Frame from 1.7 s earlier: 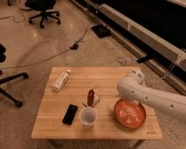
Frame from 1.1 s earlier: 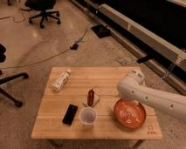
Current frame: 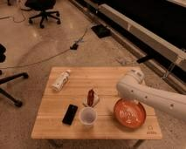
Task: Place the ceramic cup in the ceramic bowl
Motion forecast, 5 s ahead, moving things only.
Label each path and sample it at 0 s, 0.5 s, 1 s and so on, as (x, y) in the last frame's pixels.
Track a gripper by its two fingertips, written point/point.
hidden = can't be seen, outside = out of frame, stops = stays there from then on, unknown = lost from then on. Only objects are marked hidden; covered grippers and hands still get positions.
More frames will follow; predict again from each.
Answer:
translucent white cup: (88, 117) (88, 117) (88, 117) (88, 117) (88, 117) (88, 117) (88, 117) (87, 117) (86, 117) (84, 117) (84, 116)
robot's right gripper: (133, 101)/(112, 95) (130, 100)/(109, 95) (125, 101)/(103, 98) (116, 106)/(94, 106) (110, 109)/(88, 111) (107, 110)/(85, 114) (103, 112)/(83, 116) (101, 113)/(80, 118) (100, 114)/(79, 118) (99, 114)/(79, 119) (97, 114)/(80, 119)

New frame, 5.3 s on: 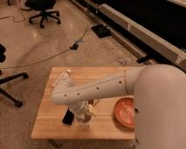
robot's right gripper: (96, 115)/(81, 119) (93, 115)/(84, 118) (92, 115)/(85, 117) (92, 115)/(85, 117) (92, 114)/(85, 116) (92, 114)/(85, 116) (92, 113)/(85, 116) (92, 113)/(85, 115) (92, 113)/(85, 115) stops

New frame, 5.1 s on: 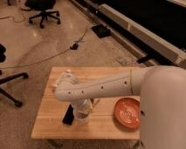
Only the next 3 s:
translucent white cup: (82, 113) (84, 113) (87, 112) (95, 110) (101, 107) (101, 104) (101, 102)
robot's right gripper: (92, 111)/(85, 113) (93, 110)/(86, 112) (95, 109)/(89, 110) (98, 108)/(95, 108) (107, 104)/(104, 104) (106, 103)/(103, 104) (108, 98)/(106, 98)

